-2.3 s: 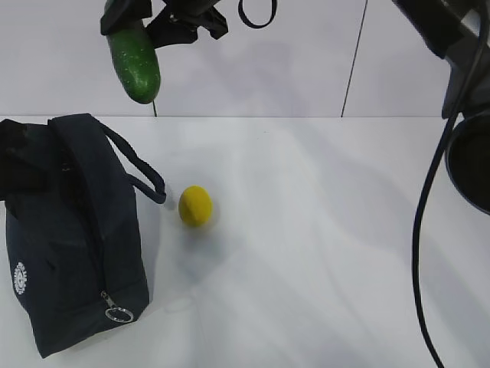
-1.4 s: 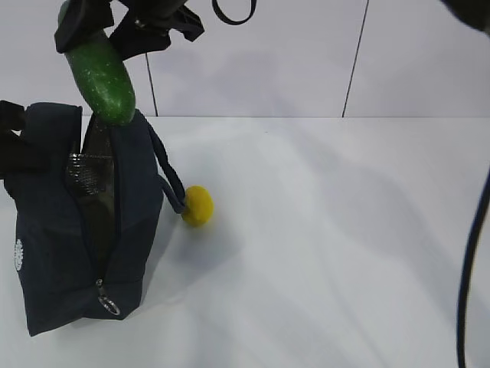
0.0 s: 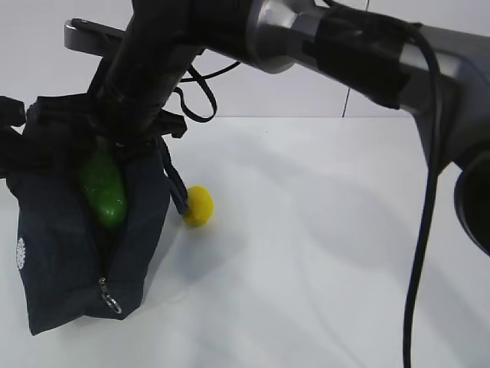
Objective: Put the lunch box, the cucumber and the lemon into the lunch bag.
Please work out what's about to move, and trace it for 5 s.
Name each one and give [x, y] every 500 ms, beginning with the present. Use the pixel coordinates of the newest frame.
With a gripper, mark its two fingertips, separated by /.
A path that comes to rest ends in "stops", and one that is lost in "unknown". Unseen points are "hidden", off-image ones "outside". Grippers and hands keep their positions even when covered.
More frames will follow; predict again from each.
green cucumber: [100, 178] [103, 197] [107, 216] [107, 216] [107, 216] [108, 216] [108, 215] [109, 215] [108, 215] [103, 216] [98, 216]
robot's left gripper: [48, 158]/[48, 158] [48, 158]/[49, 158] [48, 158]/[49, 158] [48, 158]/[49, 158] [48, 158]/[49, 158] [47, 155]/[47, 155] [46, 154]/[46, 154] [46, 154]/[46, 154] [45, 154]/[46, 154] [35, 154]/[36, 154] [31, 155]/[32, 154]
robot's right gripper: [91, 151]/[123, 153] [85, 162]/[135, 164] [76, 47]/[133, 52] [142, 109]/[191, 100] [218, 168]/[258, 159] [203, 175]/[239, 181] [202, 187]/[236, 195] [189, 185]/[223, 193] [193, 193]/[227, 199] stops

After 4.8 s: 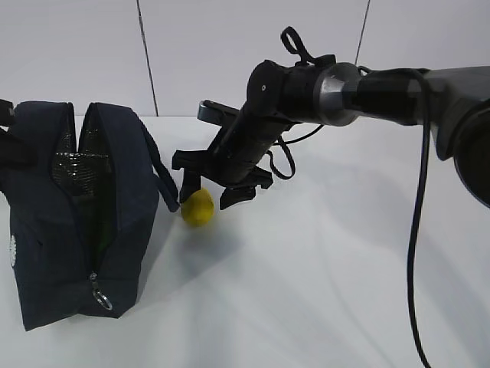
yellow lemon: [197, 207] [197, 208] [197, 208] [198, 209] [206, 156] [145, 126] [96, 164] [75, 205] stops
robot's right gripper: [193, 194]/[227, 200] [185, 192]/[220, 199] [187, 202]/[221, 209] [191, 204]/[216, 209] [203, 171]/[230, 173] [152, 97]/[185, 105] [74, 147]/[115, 151] [63, 131]/[120, 134] [136, 144]/[181, 135] [148, 155]/[190, 153] [131, 134]/[171, 136]

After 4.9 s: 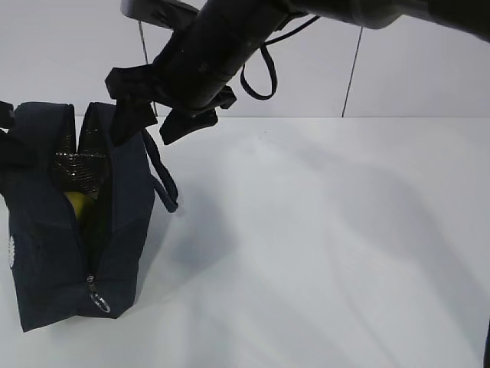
navy lunch bag: [79, 213] [80, 211] [92, 203] [140, 182] [188, 184] [229, 186] [255, 184] [262, 184] [264, 186] [264, 192] [264, 194]
green cucumber: [99, 218] [102, 216] [115, 211] [159, 193] [206, 196] [245, 197] [267, 195] [273, 195] hidden hidden hidden
yellow lemon: [77, 208] [78, 206] [90, 201] [139, 180] [187, 180] [226, 183] [247, 185] [255, 183] [261, 180] stops
robot's left gripper: [32, 156]/[32, 156] [32, 156]/[32, 156] [41, 148]/[42, 148] [95, 134]/[96, 133] [138, 131]/[138, 131] [195, 137]/[195, 137] [217, 140]/[217, 140] [228, 139]/[229, 138] [236, 144]/[236, 144] [226, 144]/[247, 132] [200, 108]/[231, 96]
robot's right gripper: [132, 131]/[173, 132] [140, 148]/[159, 150] [144, 134]/[145, 134] [187, 116]/[189, 116] [229, 123]/[231, 123] [272, 126]/[274, 126] [304, 125]/[305, 125] [305, 127]/[307, 127] [306, 129]/[308, 129] [292, 130]/[329, 133] [317, 89]/[360, 91]

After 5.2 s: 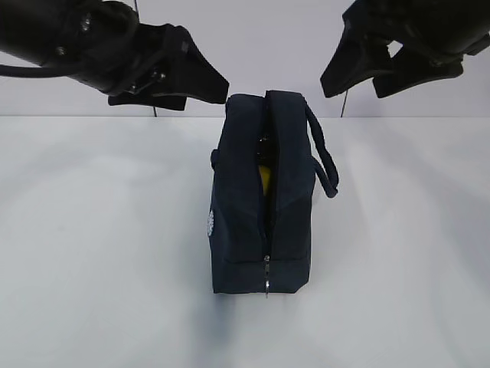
robot's left gripper: [191, 100]/[222, 93] [123, 128]/[155, 129] [41, 182]/[71, 193] [3, 184]/[31, 197] [21, 188]/[50, 199] [27, 164]/[57, 172] [27, 155]/[58, 163] [24, 153]/[55, 163] [24, 139]/[56, 148] [24, 126]/[56, 134] [24, 126]/[56, 134]
robot's right gripper: [332, 86]/[376, 88] [370, 160]/[416, 159] [427, 235]/[471, 229] [452, 288]/outside [412, 282]/[451, 261] [379, 318]/[413, 292] [320, 339]/[350, 314] [289, 338]/[326, 311] [250, 321]/[289, 299] [263, 305]/[302, 287] [244, 300]/[283, 286]

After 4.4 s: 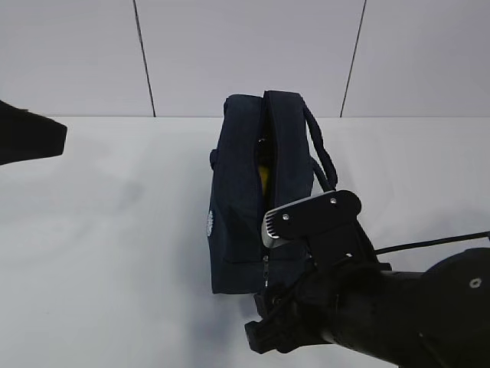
navy lunch bag: [263, 194] [263, 194] [263, 194] [263, 194] [263, 194] [265, 192] [266, 191] [260, 193] [250, 192] [241, 183] [240, 174]
robot's right gripper: [262, 303]/[301, 285] [247, 301]/[286, 285] [250, 298]/[287, 286] [259, 289]/[262, 288] [269, 288]/[271, 287] [274, 268]/[276, 267] [274, 249]/[275, 248] [265, 226]/[267, 225] [237, 186]/[238, 184] [204, 153]/[206, 151] [201, 126]/[202, 125]

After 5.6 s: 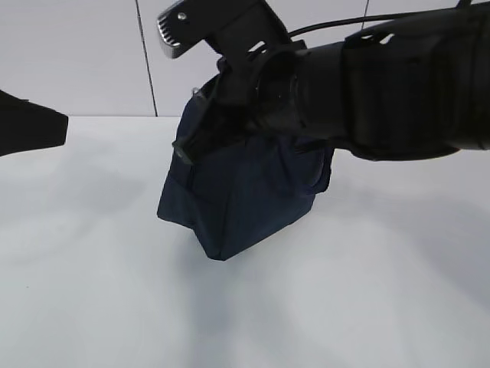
navy lunch bag: [244, 166] [239, 168] [234, 169] [229, 170] [224, 166] [215, 161] [214, 160] stops
robot's left gripper: [26, 119]/[58, 126] [26, 114]/[58, 120] [27, 111]/[60, 117] [53, 134]/[86, 142] [84, 167]/[116, 179] [131, 176]/[164, 190] [145, 153]/[178, 167] [146, 143]/[174, 154] [160, 146]/[162, 147] [160, 141]/[161, 141] [166, 142]/[166, 142]
robot's right gripper: [215, 99]/[217, 97] [178, 104]/[180, 103] [192, 114]/[193, 113] [175, 116]/[177, 114] [168, 113]/[170, 112] [153, 86]/[154, 85] [149, 87]/[150, 86] [149, 87]/[150, 86] [149, 87]/[150, 86] [163, 84]/[165, 83] [161, 95]/[163, 94]

